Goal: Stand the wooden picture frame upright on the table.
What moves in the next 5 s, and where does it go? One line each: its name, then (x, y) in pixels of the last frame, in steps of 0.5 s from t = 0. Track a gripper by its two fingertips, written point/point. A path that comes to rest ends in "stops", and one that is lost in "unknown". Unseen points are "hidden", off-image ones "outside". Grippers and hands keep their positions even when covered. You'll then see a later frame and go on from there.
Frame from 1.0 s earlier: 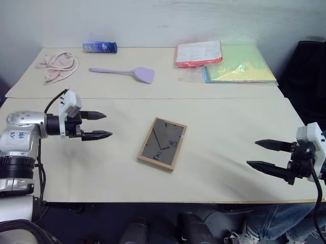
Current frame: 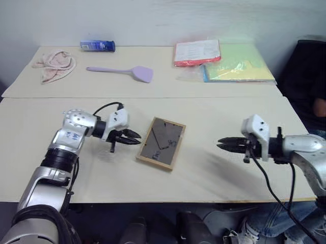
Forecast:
wooden picture frame: (162, 142) (162, 142) (170, 144) (174, 145) (174, 145) (176, 142) (177, 136) (179, 130) (172, 127) stops
left gripper: (142, 137)/(141, 143) (139, 134)/(138, 137) (150, 145)/(149, 147) (140, 150)/(142, 154) (162, 156)/(157, 157) (179, 156)/(173, 160) (176, 152)/(171, 156) (174, 149)/(169, 152) (171, 146)/(166, 150) stops
right gripper: (218, 141)/(216, 145) (199, 140)/(199, 142) (195, 140)/(195, 141) (198, 148)/(198, 149) (192, 152)/(192, 155) (194, 153)/(194, 155) (187, 140)/(183, 151) (181, 126)/(173, 146) (198, 117)/(194, 140) (202, 107)/(194, 130) (199, 108)/(192, 130)

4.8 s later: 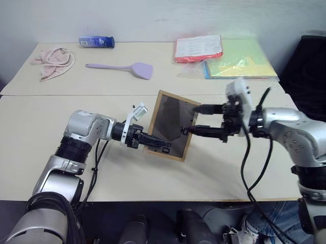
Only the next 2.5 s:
wooden picture frame: (173, 126) (173, 125) (173, 125) (175, 120) (171, 118) (166, 109)
left gripper: (171, 144)/(166, 148) (171, 144)/(166, 148) (171, 144)/(167, 147) (173, 140)/(168, 143) (157, 128)/(151, 131) (128, 118)/(129, 124)
right gripper: (193, 109)/(186, 129) (208, 107)/(200, 131) (223, 105)/(213, 133) (197, 99)/(197, 114) (189, 104)/(189, 113) (188, 100)/(184, 110)

